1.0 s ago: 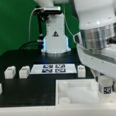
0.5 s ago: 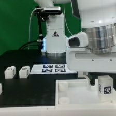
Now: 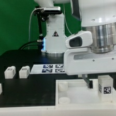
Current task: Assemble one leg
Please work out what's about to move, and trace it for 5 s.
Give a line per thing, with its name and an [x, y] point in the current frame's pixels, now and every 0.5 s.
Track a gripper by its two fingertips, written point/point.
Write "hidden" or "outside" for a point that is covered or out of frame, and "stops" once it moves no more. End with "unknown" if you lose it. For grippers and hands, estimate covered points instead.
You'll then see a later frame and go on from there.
white table leg with tags: [105, 89] [106, 89] [105, 89] [106, 90] [106, 90] [106, 89] [105, 89] [106, 89] [107, 89] [104, 89] [100, 90]
white square tabletop: [85, 93] [85, 93] [85, 93] [85, 93] [85, 93] [85, 93] [85, 93] [85, 92] [86, 92] [83, 91] [79, 93]
gripper: [93, 88]/outside [101, 87]/[111, 88] [100, 86]/[105, 90] [100, 84]/[106, 92] [94, 86]/[115, 90] [94, 89]/outside [101, 88]/[112, 88] [102, 87]/[110, 90] [107, 86]/[108, 90] [106, 85]/[103, 90] [107, 83]/[102, 94]

